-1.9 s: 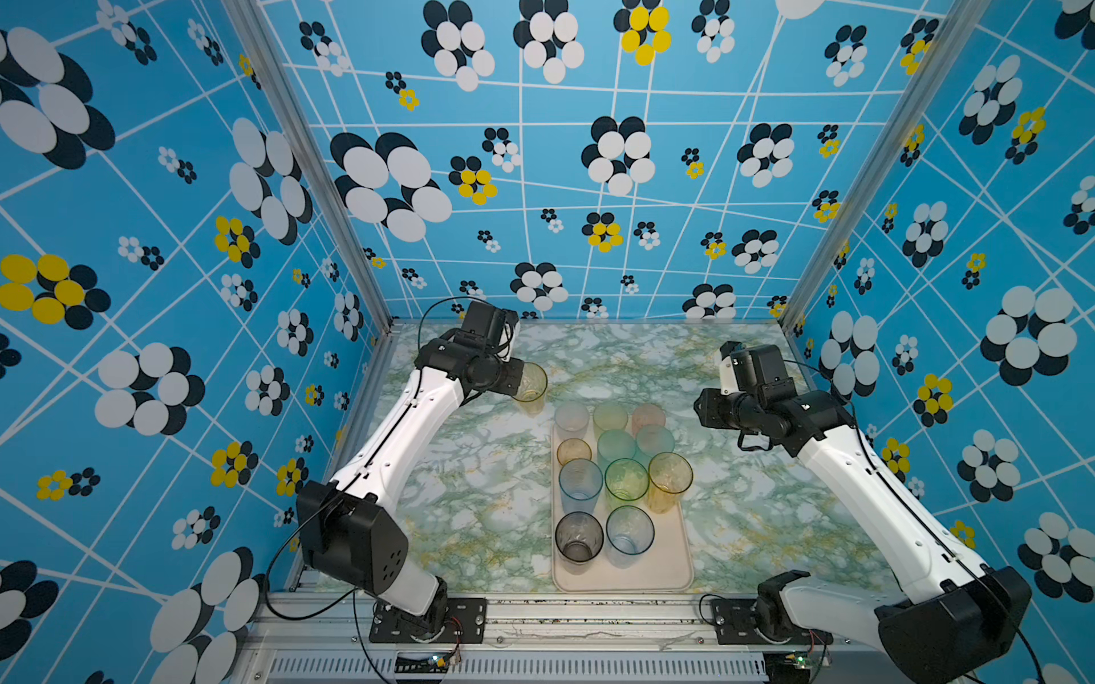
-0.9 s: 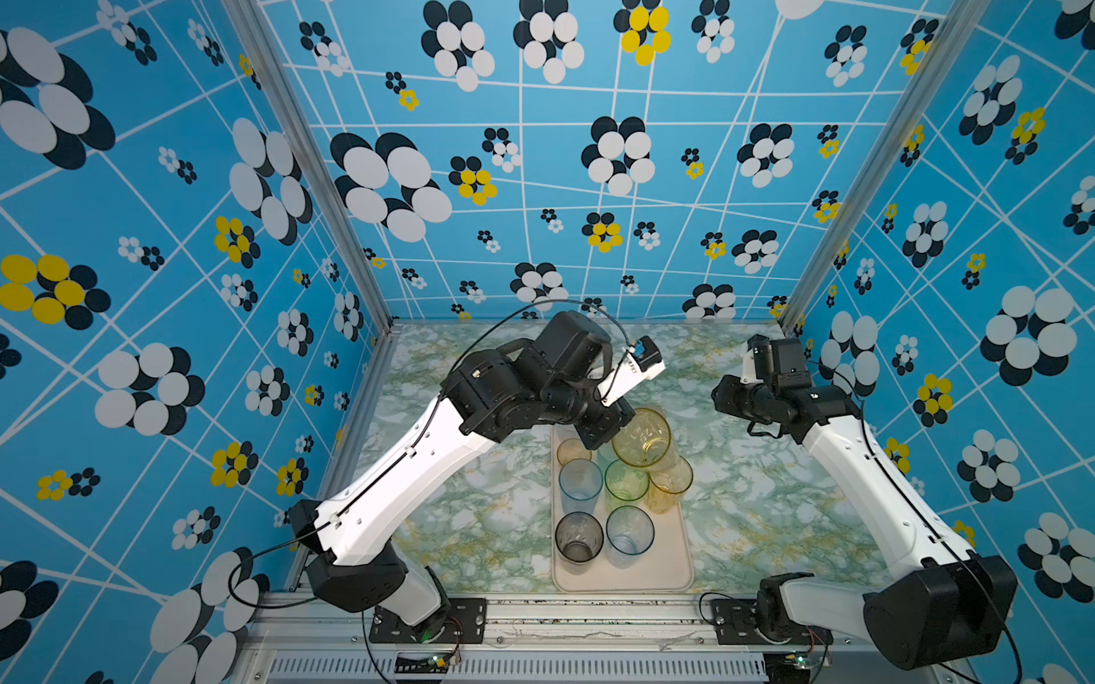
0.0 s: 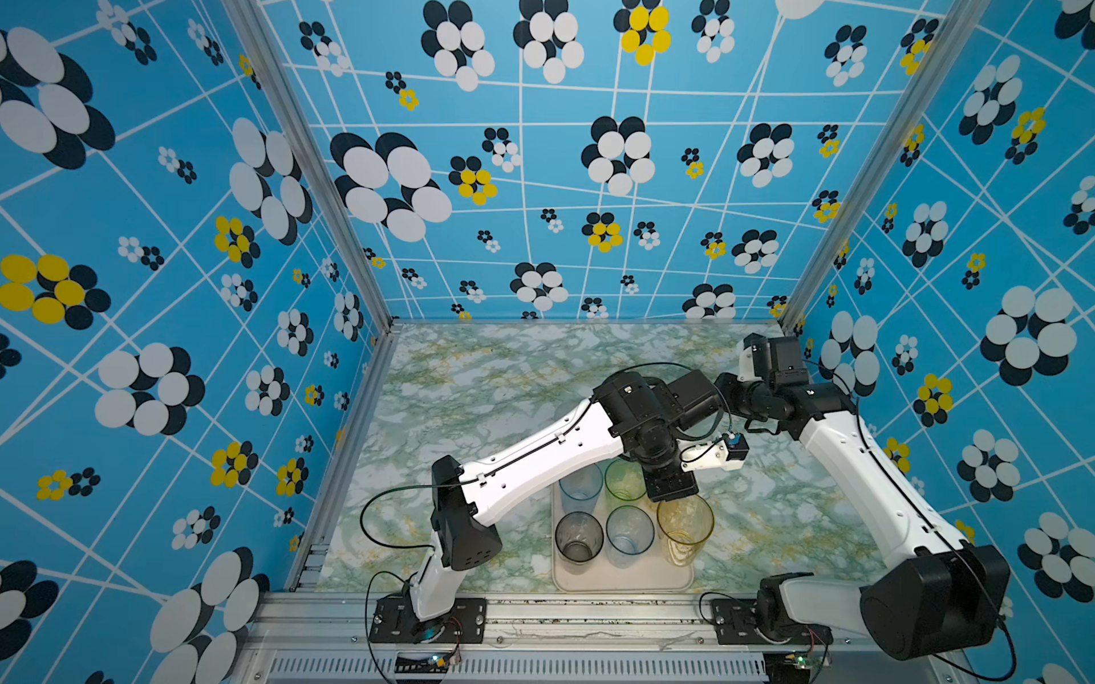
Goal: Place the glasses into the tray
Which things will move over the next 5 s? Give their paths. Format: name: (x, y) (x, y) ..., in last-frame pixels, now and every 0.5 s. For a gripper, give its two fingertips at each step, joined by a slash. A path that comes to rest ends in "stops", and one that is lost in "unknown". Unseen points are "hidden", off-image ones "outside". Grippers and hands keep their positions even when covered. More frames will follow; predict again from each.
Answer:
robot's left gripper: (683, 495)/(683, 497) (687, 498)/(687, 499) (680, 501)/(681, 502) (675, 507)/(675, 509) (676, 504)/(677, 506) (677, 504)/(677, 505) (676, 503)/(677, 506) (678, 502)/(680, 508) (679, 502)/(681, 507) (672, 477)/(673, 483) (566, 389)/(577, 398)

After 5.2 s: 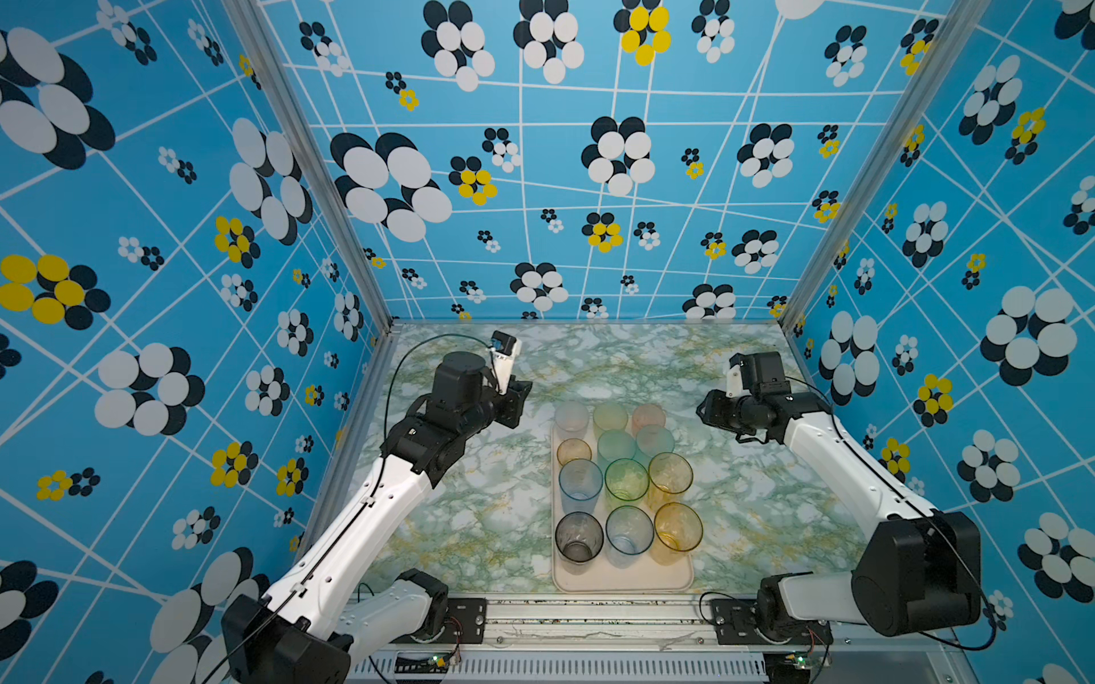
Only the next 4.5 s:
robot's left gripper: (518, 379)/(532, 385) (441, 405)/(462, 403) (423, 423)/(466, 419) (436, 418)/(477, 417) stops
robot's right gripper: (698, 410)/(713, 415) (703, 421)/(721, 426) (714, 418)/(733, 423) (722, 416)/(743, 421) (732, 409)/(754, 413) (726, 408)/(750, 412) (716, 405)/(758, 411) stops

